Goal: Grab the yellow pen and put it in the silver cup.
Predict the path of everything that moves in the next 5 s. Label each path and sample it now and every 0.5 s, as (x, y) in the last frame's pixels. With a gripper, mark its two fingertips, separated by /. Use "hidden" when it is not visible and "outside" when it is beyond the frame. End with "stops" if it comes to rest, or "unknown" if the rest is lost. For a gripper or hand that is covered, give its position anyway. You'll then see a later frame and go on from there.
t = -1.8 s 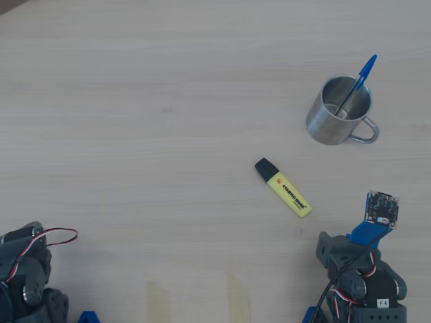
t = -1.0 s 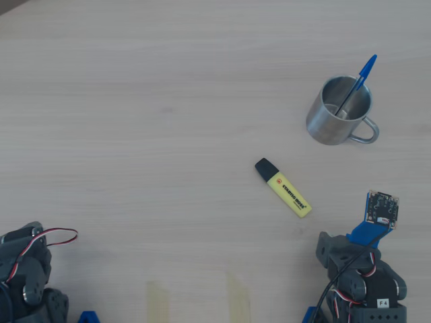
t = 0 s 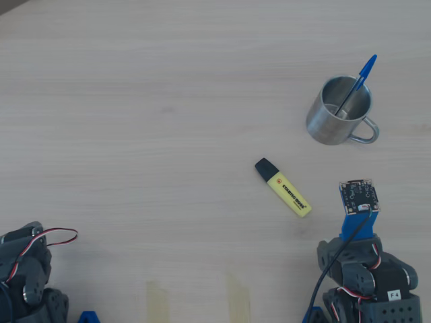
yellow highlighter pen: (284, 188) (284, 188) (284, 188) (284, 188) (284, 188) (284, 188) (284, 188) (284, 187) (282, 188) (276, 193) (273, 195)
gripper: (324, 230)/(349, 249) (319, 220)/(348, 235) (306, 197)/(337, 206) (289, 185)/(320, 188) (272, 188)/(303, 188) (266, 187)/(296, 187) (267, 192)/(296, 193) (266, 192)/(295, 195) (263, 193)/(283, 196) (263, 193)/(282, 196) (263, 193)/(274, 195)

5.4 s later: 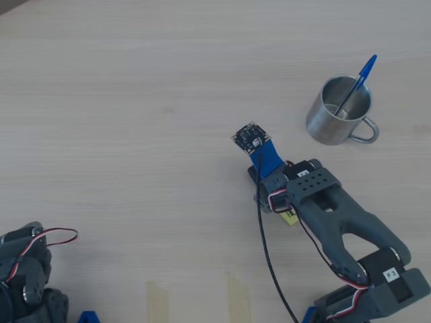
yellow highlighter pen: (272, 195) (269, 201) (269, 201) (268, 201) (268, 201) (268, 202) (258, 189) (256, 173) (254, 156) (255, 141) (272, 128)
gripper: (263, 194)/(275, 196) (260, 196)/(272, 198) (259, 197)/(271, 198) (261, 197)/(273, 198) (258, 190)/(270, 191) (255, 192)/(267, 193) (245, 178)/(256, 177) (233, 163)/(243, 161) (237, 148)/(246, 146) (246, 134)/(253, 133) (260, 125)/(267, 124)

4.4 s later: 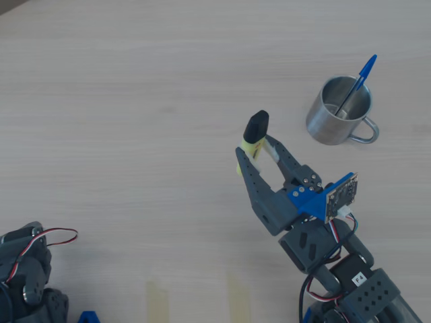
yellow highlighter pen: (252, 143) (269, 131) (286, 118) (313, 110) (339, 102) (352, 92) (364, 81) (379, 71) (372, 65) (364, 59) (370, 60)
gripper: (244, 137)/(252, 136) (253, 129)/(260, 128) (284, 111)/(290, 110) (321, 98)/(327, 99) (337, 92)/(343, 94) (356, 85)/(361, 87) (360, 69)/(365, 73) (379, 59)/(384, 65) (371, 52)/(376, 59) (364, 46)/(369, 53) (367, 48)/(372, 57)

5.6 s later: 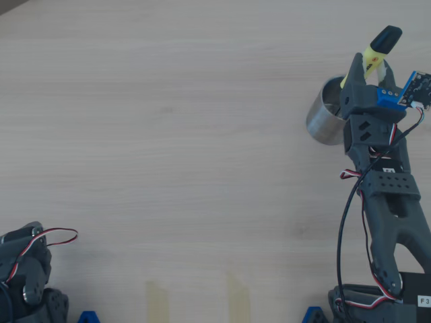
yellow highlighter pen: (370, 59) (375, 67) (376, 75) (365, 95) (363, 97) (362, 99) (356, 101) (337, 106) stops
blue ballpoint pen: (356, 85) (356, 85) (356, 85) (356, 85) (356, 85) (356, 85) (353, 83) (340, 78) stops
gripper: (370, 47)/(374, 55) (375, 54)/(380, 62) (375, 63)/(380, 71) (365, 82)/(370, 91) (360, 93)/(366, 101) (361, 91)/(366, 99) (360, 86)/(365, 94) (355, 86)/(367, 102) (348, 80)/(364, 101) (349, 79)/(363, 102) (347, 71)/(361, 92)

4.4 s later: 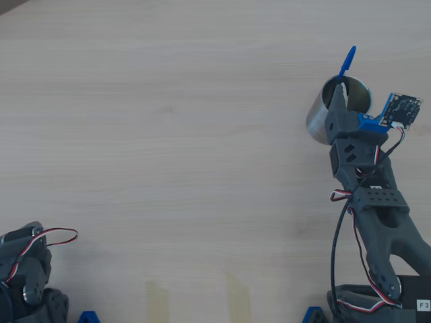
gripper: (349, 79)/(363, 102) (345, 74)/(360, 96) (345, 80)/(360, 101) (345, 101)/(360, 121) (347, 121)/(362, 140) (341, 142)/(356, 160) (337, 153)/(352, 172) (332, 172)/(350, 193) (327, 196)/(347, 219) (325, 220)/(345, 245) (324, 228)/(346, 253)

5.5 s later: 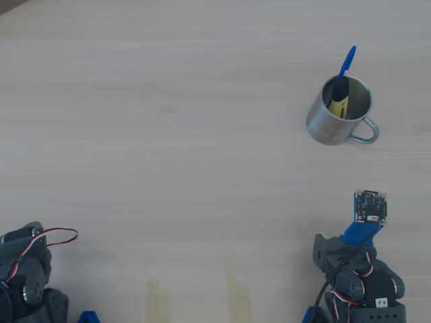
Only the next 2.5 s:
gripper: (323, 228)/(340, 247) (323, 229)/(328, 233) (323, 230)/(324, 230) stops

